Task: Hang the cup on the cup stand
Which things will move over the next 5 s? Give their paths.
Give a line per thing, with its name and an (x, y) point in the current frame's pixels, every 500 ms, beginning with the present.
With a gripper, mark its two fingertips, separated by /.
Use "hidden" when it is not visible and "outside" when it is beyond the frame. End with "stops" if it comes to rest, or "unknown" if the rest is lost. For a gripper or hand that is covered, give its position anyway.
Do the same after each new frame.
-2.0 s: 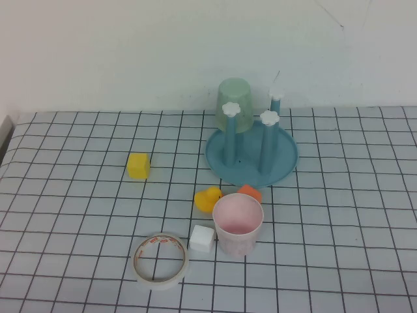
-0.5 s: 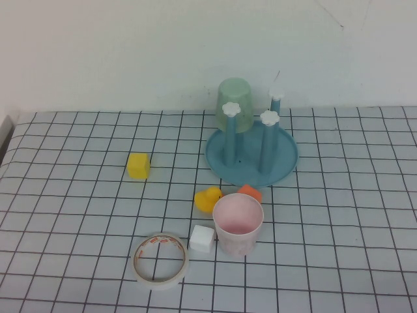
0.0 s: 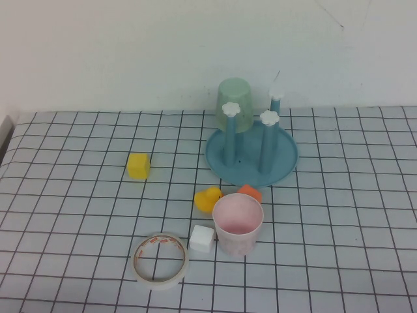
pink cup: (238, 224) (238, 224) (238, 224) (238, 224) (238, 224) (238, 224) (238, 224) (244, 176) (232, 108) (196, 93) (212, 95)
robot's left gripper: outside outside (47, 246)/(47, 246) (76, 173)/(76, 173) (149, 177)/(150, 179) (200, 186)/(229, 208) (217, 207)/(240, 221) (238, 167)/(239, 167) (226, 88)/(227, 89) (164, 81)/(165, 81) (185, 85)/(186, 85)

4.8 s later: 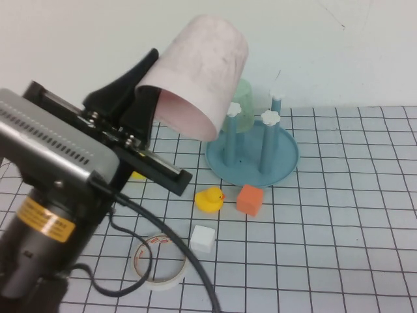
pink cup: (195, 78) (236, 121) (230, 117) (227, 116) (226, 115) (228, 117) (228, 113) (230, 98) (237, 72) (244, 46) (280, 45)
robot's left gripper: (161, 60)/(162, 61) (204, 100)/(205, 100) (203, 99)/(204, 100) (196, 96)/(197, 96) (196, 96)/(197, 96) (195, 95)/(196, 95) (200, 96)/(200, 97) (199, 95)/(200, 96) (186, 87)/(217, 107) (151, 128)/(183, 147) (73, 206)/(74, 206)
robot's right gripper: outside outside/(414, 197) (320, 105)/(322, 143) (272, 79)/(282, 117) (269, 82)/(280, 122) (242, 66)/(254, 107) (217, 67)/(232, 107) (218, 64)/(231, 100) (218, 64)/(232, 98) (232, 5)/(249, 29) outside

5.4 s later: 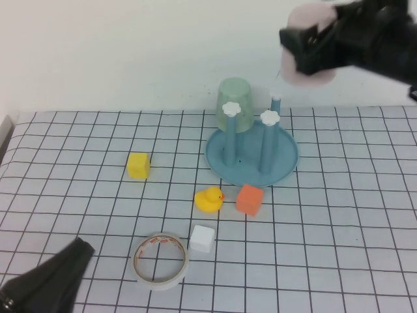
pink cup: (309, 44) (286, 57) (275, 68) (271, 84) (273, 97) (275, 110) stops
robot's left gripper: (86, 243)/(86, 243) (107, 258)/(107, 258) (110, 261)/(110, 261) (115, 268)/(115, 268) (115, 269)/(115, 269) (34, 233)/(34, 233) (27, 232)/(27, 232) stops
robot's right gripper: (283, 35)/(319, 16) (261, 41)/(293, 27) (257, 59)/(287, 46) (249, 74)/(280, 66) (261, 41)/(297, 34) (328, 4)/(329, 4) (401, 89)/(401, 89) outside outside outside outside

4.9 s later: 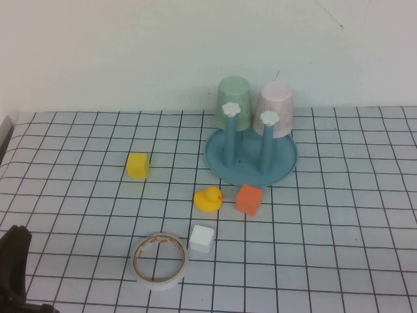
robot's left gripper: (27, 232)/(27, 232) (28, 233)/(28, 233) (33, 237)/(34, 237) (34, 238)/(34, 238) (34, 238)/(35, 238) (34, 238)/(34, 238) (3, 247)/(3, 248) outside outside outside outside

